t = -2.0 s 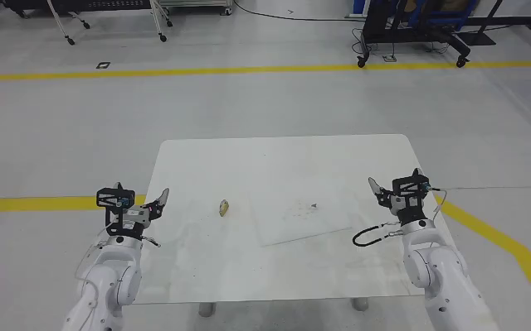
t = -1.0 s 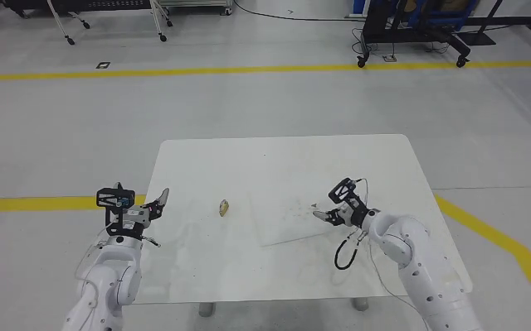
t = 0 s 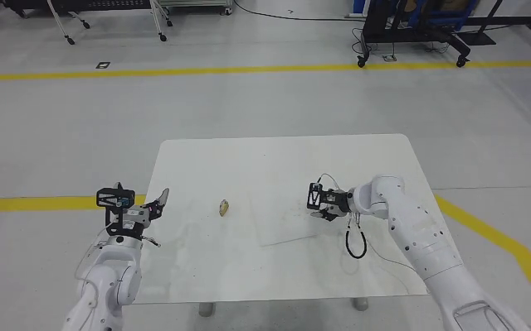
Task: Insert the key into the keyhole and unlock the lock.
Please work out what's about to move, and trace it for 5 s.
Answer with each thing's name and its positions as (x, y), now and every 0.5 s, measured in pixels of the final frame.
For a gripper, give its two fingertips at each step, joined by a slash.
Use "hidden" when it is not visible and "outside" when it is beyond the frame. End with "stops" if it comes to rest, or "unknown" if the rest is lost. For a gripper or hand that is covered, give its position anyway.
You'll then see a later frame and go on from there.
small silver key: (314, 206) hidden (313, 201) (318, 201) (318, 201) (307, 190) (291, 194) (266, 202) (252, 194) (257, 188) (262, 184)
robot's left gripper: (119, 185)/(172, 190) (119, 185)/(172, 190) (119, 185)/(172, 190) (119, 185)/(172, 190) (119, 185)/(172, 190) (119, 185)/(172, 190) (119, 185)/(172, 190) (172, 164)/(213, 172) (225, 162)/(233, 154) (229, 163)/(240, 162) (247, 173)/(251, 177)
robot's right gripper: (311, 218)/(314, 198) (314, 211)/(315, 202) (312, 207)/(312, 207) (318, 202)/(318, 202) (318, 202)/(318, 202) (307, 191)/(307, 191) (292, 196)/(292, 195) (268, 203)/(268, 202) (254, 193)/(254, 193) (259, 190)/(259, 190) (265, 182)/(265, 182)

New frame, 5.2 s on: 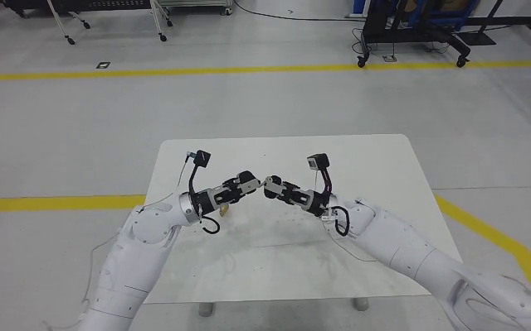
small silver key: (264, 183) (263, 183) (263, 183) (259, 177) (256, 174) (264, 192) (268, 208) (270, 211) (270, 210) (277, 203) (288, 191)
robot's left gripper: (255, 179)/(259, 183) (258, 182)/(261, 185) (261, 185)/(261, 186) (256, 179)/(256, 179) (250, 170)/(250, 170) (262, 203)/(262, 203) (266, 210)/(266, 210) (268, 211)/(268, 211) (267, 210)/(267, 210) (247, 192)/(257, 197) (207, 184)/(237, 209)
robot's right gripper: (265, 183)/(264, 183) (264, 182)/(264, 182) (262, 185)/(262, 185) (277, 180)/(271, 177) (285, 182)/(274, 178) (281, 200)/(282, 189) (273, 209)/(274, 205) (271, 210)/(270, 209) (269, 210)/(269, 210) (288, 190)/(288, 190) (299, 181)/(299, 181)

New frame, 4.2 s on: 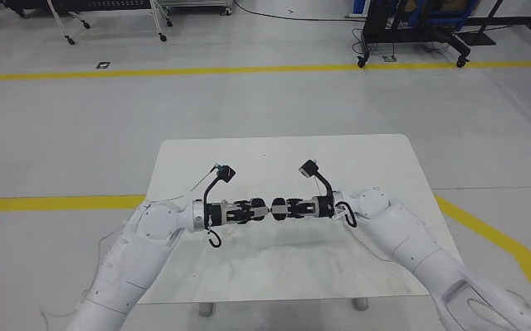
small silver key: (270, 210) (282, 198) (293, 187) (297, 182) (297, 182) (296, 182) (293, 183) (290, 183) (287, 173) (283, 162) (280, 158)
brass padlock: (224, 208) (224, 208) (224, 208) (224, 207) (225, 206) (229, 202) (236, 195) (242, 188) (247, 179) (253, 169) (256, 163)
robot's left gripper: (267, 209)/(269, 210) (237, 189)/(250, 199) (200, 187)/(232, 214) (212, 192)/(238, 216) (224, 202)/(228, 205) (225, 202)/(226, 203) (228, 176)/(228, 176) (242, 180)/(242, 180) (252, 170)/(252, 170) (256, 170)/(256, 170) (264, 154)/(264, 154)
robot's right gripper: (270, 209)/(270, 209) (300, 181)/(300, 181) (299, 181)/(299, 181) (299, 181)/(299, 181) (299, 181)/(299, 181) (299, 181)/(299, 181) (299, 181)/(299, 181) (293, 182)/(293, 182) (294, 166)/(294, 166) (286, 161)/(286, 161) (282, 157)/(282, 157)

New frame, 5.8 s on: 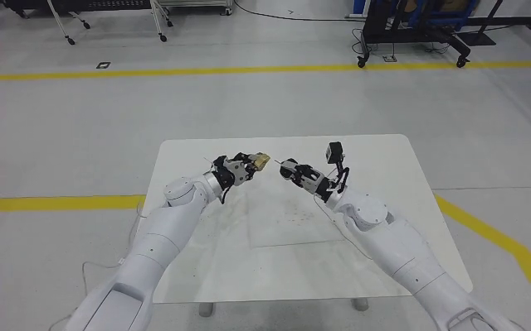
small silver key: (280, 163) (277, 166) (275, 168) (273, 170) (271, 171) (269, 173) (277, 168) (282, 163) (288, 154) (281, 158) (278, 165)
brass padlock: (259, 161) (259, 161) (259, 162) (260, 164) (261, 165) (261, 161) (259, 158) (266, 163) (271, 170) (268, 173) (265, 172)
robot's left gripper: (264, 155)/(264, 154) (261, 154)/(261, 154) (261, 157)/(261, 157) (262, 158)/(262, 158) (262, 160)/(262, 159) (261, 160)/(261, 159) (257, 155)/(257, 155) (264, 160)/(264, 159) (271, 167)/(271, 166) (273, 170)/(273, 169) (267, 166)/(267, 165)
robot's right gripper: (282, 161)/(282, 162) (279, 165)/(279, 165) (271, 169)/(271, 169) (272, 168)/(272, 168) (272, 168)/(272, 169) (269, 171)/(269, 171) (281, 163)/(281, 164) (285, 159)/(285, 159) (293, 149)/(294, 149) (282, 156)/(282, 156) (283, 159)/(284, 159)

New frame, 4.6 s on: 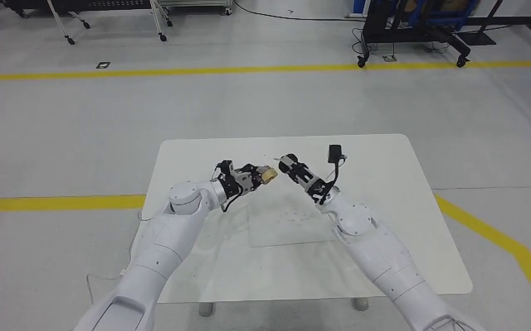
small silver key: (279, 160) (278, 166) (276, 169) (274, 175) (277, 180) (278, 186) (278, 187) (277, 186) (276, 185) stops
robot's right gripper: (282, 156)/(282, 156) (280, 163)/(281, 163) (276, 167)/(276, 167) (273, 175)/(274, 175) (279, 175)/(280, 175) (276, 189)/(276, 189) (276, 190)/(277, 190) (277, 186)/(277, 186) (276, 185)/(276, 185) (278, 182)/(278, 182) (278, 180)/(279, 180)

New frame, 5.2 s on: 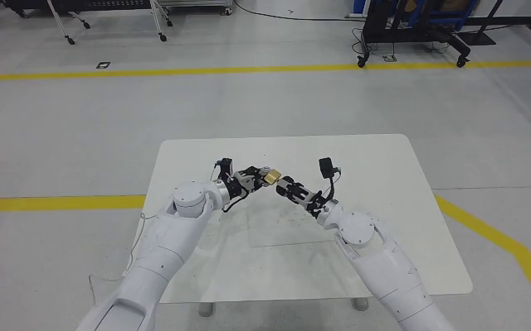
robot's left gripper: (272, 171)/(272, 170) (273, 172)/(273, 171) (272, 171)/(272, 171) (272, 171)/(272, 171) (271, 171)/(271, 170) (271, 171)/(271, 170) (271, 171)/(271, 171) (273, 173)/(273, 173) (270, 169)/(270, 169) (264, 156)/(264, 156) (269, 157)/(269, 157)
robot's right gripper: (278, 180)/(278, 180) (277, 180)/(277, 180) (277, 180)/(278, 181) (277, 178)/(279, 182) (278, 179)/(281, 184) (280, 184)/(280, 185) (280, 184)/(280, 184) (279, 183)/(279, 183) (277, 177)/(280, 184) (282, 169)/(283, 191) (279, 171)/(274, 186)

